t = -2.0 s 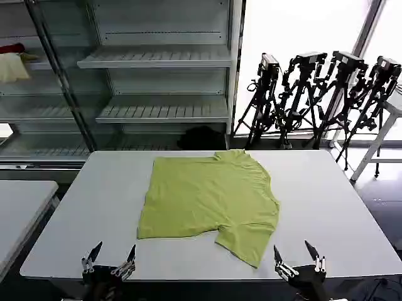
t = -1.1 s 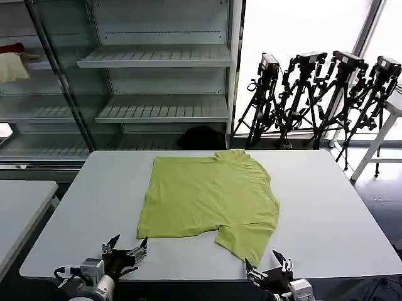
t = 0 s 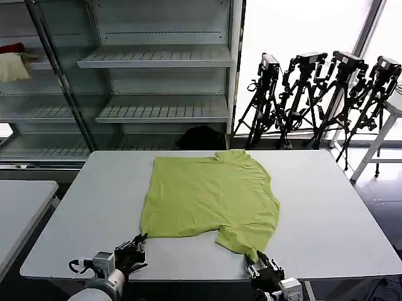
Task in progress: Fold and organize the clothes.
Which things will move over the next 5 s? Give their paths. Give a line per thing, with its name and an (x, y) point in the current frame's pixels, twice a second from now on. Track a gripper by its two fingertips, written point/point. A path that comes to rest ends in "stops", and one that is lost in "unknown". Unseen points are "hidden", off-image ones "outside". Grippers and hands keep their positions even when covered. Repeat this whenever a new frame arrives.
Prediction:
green T-shirt: (213, 200) (213, 199) (211, 195) (211, 186) (211, 183) stops
robot's left gripper: (146, 233)/(146, 233) (147, 224)/(147, 224) (151, 208)/(151, 208) (152, 190)/(152, 190) (152, 183)/(152, 183) (144, 184)/(164, 182) (138, 186)/(159, 185) (135, 194)/(156, 195) (140, 197)/(160, 197) (148, 200)/(154, 200) (153, 202)/(153, 202)
robot's right gripper: (252, 251)/(252, 251) (257, 235)/(257, 235) (260, 203)/(260, 203) (255, 176)/(255, 176) (246, 169)/(246, 169) (239, 176)/(257, 166) (250, 181)/(270, 173) (265, 196)/(286, 191) (262, 199)/(282, 194) (264, 200)/(274, 197) (271, 198)/(271, 198)

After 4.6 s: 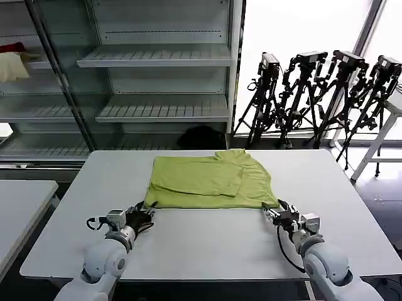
green T-shirt: (212, 181) (211, 182) (210, 182) (206, 189) (198, 201) (193, 207) (193, 207) (195, 207) (200, 208) (204, 215) (208, 226)
robot's left gripper: (150, 201)/(153, 201) (153, 202)/(153, 202) (151, 202)/(151, 202) (142, 211)/(142, 211) (136, 239)/(136, 239) (135, 242)/(135, 242) (137, 239)/(137, 239) (139, 236)/(139, 236) (137, 232)/(137, 232) (133, 247)/(133, 247) (131, 265)/(131, 265)
robot's right gripper: (266, 200)/(272, 198) (271, 198)/(271, 198) (273, 199)/(273, 199) (275, 211)/(275, 211) (281, 239)/(283, 239) (268, 216)/(290, 208) (257, 211)/(272, 205) (259, 213)/(259, 213) (265, 221)/(265, 221) (275, 242)/(275, 242) (281, 252)/(288, 250)

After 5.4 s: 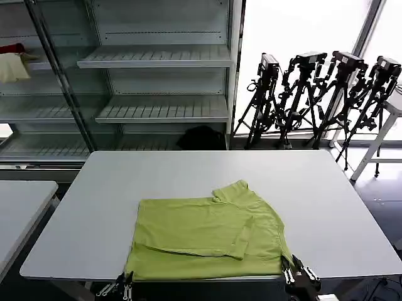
robot's left gripper: (117, 268)/(144, 273) (109, 256)/(138, 261) (118, 220)/(145, 223) (128, 199)/(152, 201) (133, 195)/(154, 196) (139, 197)/(152, 198) (145, 202)/(146, 202) (150, 203)/(150, 203) (148, 198)/(148, 198) (144, 197)/(144, 197) (144, 211)/(144, 211)
robot's right gripper: (275, 255)/(301, 252) (283, 240)/(310, 238) (266, 198)/(289, 193) (241, 180)/(259, 174) (230, 181)/(247, 175) (228, 183)/(243, 178) (231, 184)/(240, 181) (236, 184)/(236, 184) (240, 176)/(240, 176) (243, 184)/(243, 184) (246, 198)/(246, 198)

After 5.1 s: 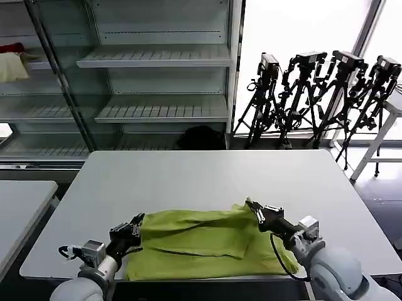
green T-shirt: (211, 243) (211, 249) (211, 250) (212, 251) (212, 251) (212, 251) (212, 251) (212, 251) (213, 251) (216, 251) (200, 248)
robot's left gripper: (144, 214)/(144, 214) (140, 223)/(140, 223) (138, 230)/(138, 230) (141, 234)/(141, 234) (130, 232)/(153, 238) (119, 223)/(144, 231) (118, 233)/(144, 235) (128, 242)/(153, 239) (143, 245)/(143, 245) (154, 247)/(154, 247) (131, 230)/(131, 230)
robot's right gripper: (249, 201)/(249, 201) (259, 216)/(259, 216) (263, 223)/(263, 223) (265, 231)/(266, 230) (263, 239)/(285, 231) (280, 221)/(305, 217) (293, 219)/(320, 217) (296, 220)/(324, 218) (297, 218)/(324, 216) (297, 217)/(324, 215) (295, 214)/(322, 212)

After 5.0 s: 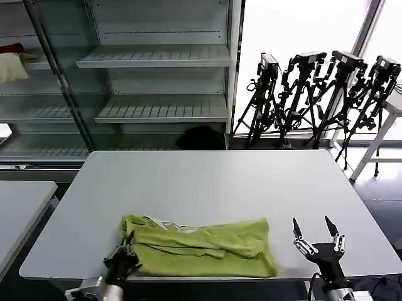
green T-shirt: (200, 248) (134, 238) (145, 239) (158, 241) stops
robot's left gripper: (131, 230)/(131, 230) (68, 210)/(68, 210) (112, 208)/(112, 208) (161, 219)/(161, 219) (178, 223)/(178, 223) (173, 220)/(196, 228) (184, 223)/(208, 232) (160, 221)/(185, 229) (120, 224)/(144, 225) (117, 230)/(139, 227) (123, 233)/(144, 229)
robot's right gripper: (295, 214)/(322, 212) (294, 211)/(321, 209) (293, 209)/(320, 207) (289, 209)/(317, 206) stops

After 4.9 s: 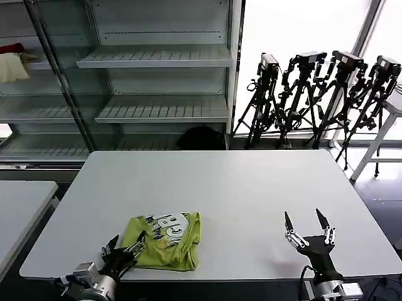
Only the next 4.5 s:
green T-shirt: (159, 242) (154, 240) (126, 228) (97, 216) (77, 201) (117, 216) (145, 213) (155, 213) stops
robot's left gripper: (121, 233)/(143, 229) (139, 234)/(139, 234) (140, 229)/(140, 229) (97, 210)/(97, 210) (76, 178)/(76, 178) (150, 210)/(151, 211) (175, 201)/(183, 204) (185, 176)/(207, 184) (151, 182)/(176, 189) (129, 200)/(156, 206)
robot's right gripper: (287, 209)/(314, 206) (286, 209)/(313, 206) (286, 208)/(313, 205) (285, 205)/(312, 202) (285, 205)/(312, 202) (284, 206)/(311, 203) (281, 205)/(307, 202) (276, 204)/(302, 201) (239, 203)/(262, 199) (196, 199)/(216, 195)

